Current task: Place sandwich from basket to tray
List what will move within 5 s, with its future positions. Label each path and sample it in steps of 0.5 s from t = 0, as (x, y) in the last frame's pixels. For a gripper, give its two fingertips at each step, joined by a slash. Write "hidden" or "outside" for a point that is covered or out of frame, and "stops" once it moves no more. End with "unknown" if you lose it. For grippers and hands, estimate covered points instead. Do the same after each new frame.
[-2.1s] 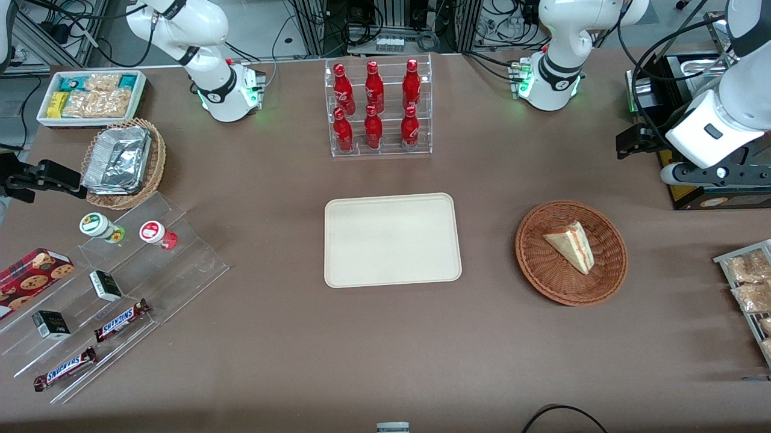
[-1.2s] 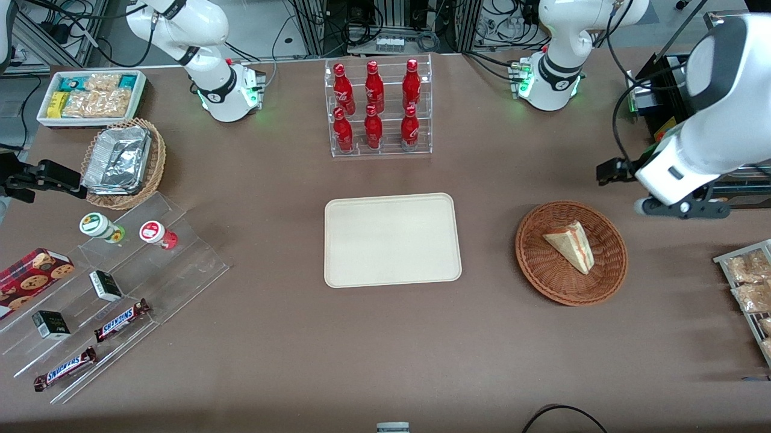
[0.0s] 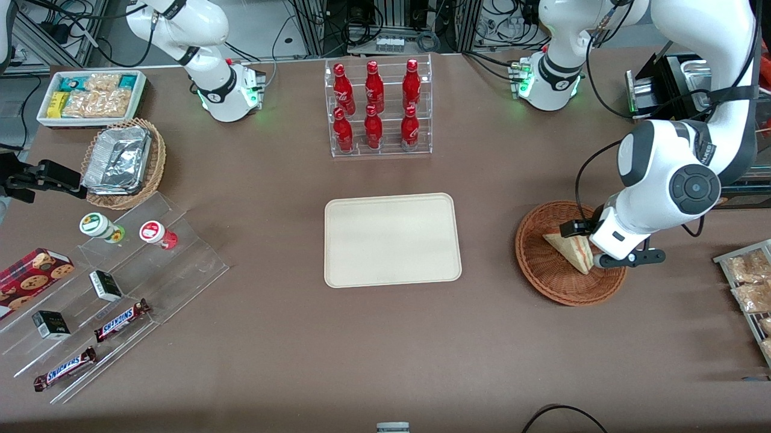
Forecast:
triangular sandwich: (572, 245) (572, 245) (572, 245) (572, 245) (572, 245) (572, 245) (573, 244) (563, 240) (529, 236) (486, 238) (435, 243)
gripper: (566, 234)/(603, 230) (566, 240)/(598, 224) (564, 244)/(593, 227) (564, 238)/(592, 221) (565, 238)/(590, 220) (560, 245)/(584, 227) (562, 241)/(576, 231) (571, 229)/(577, 225) (539, 219)/(545, 218) (486, 221)/(492, 221) (433, 226)/(439, 226)

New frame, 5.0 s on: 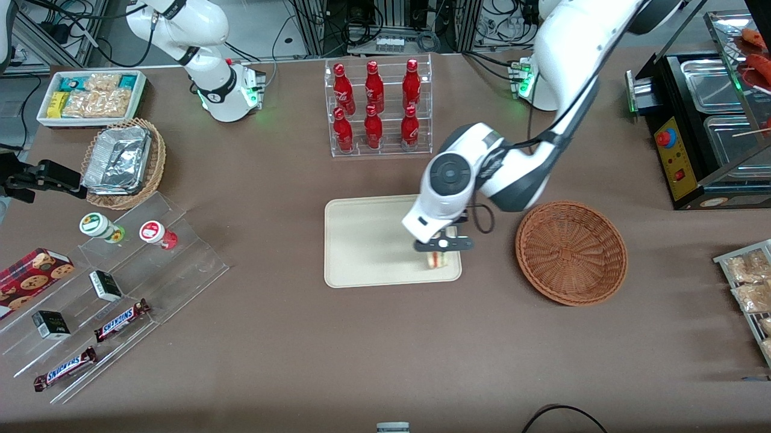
triangular sandwich: (436, 243) (406, 244) (392, 243) stops
gripper: (435, 226)/(441, 226) (404, 228)/(409, 228) (390, 227)/(396, 227) (391, 228)/(396, 228) (391, 228)/(396, 228) (382, 229)/(401, 228) (374, 230)/(407, 228) (384, 214)/(421, 211) (427, 217)/(467, 216) (485, 224)/(528, 225) (526, 221)/(570, 223)

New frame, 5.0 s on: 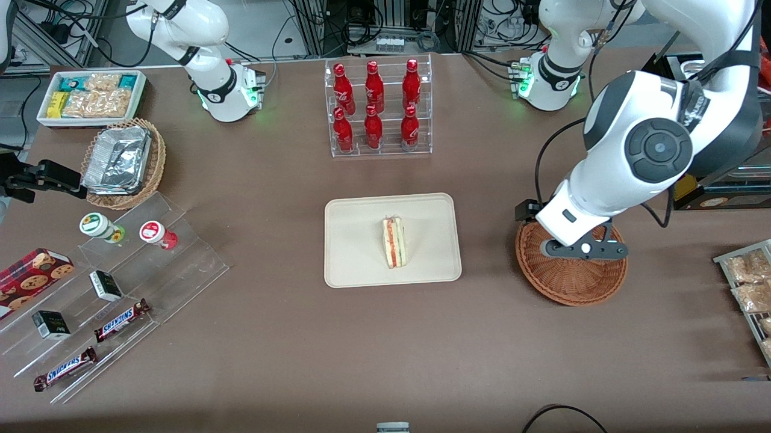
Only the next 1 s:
gripper: (525, 221)/(570, 223) (542, 215)/(587, 215) (578, 189)/(624, 189)

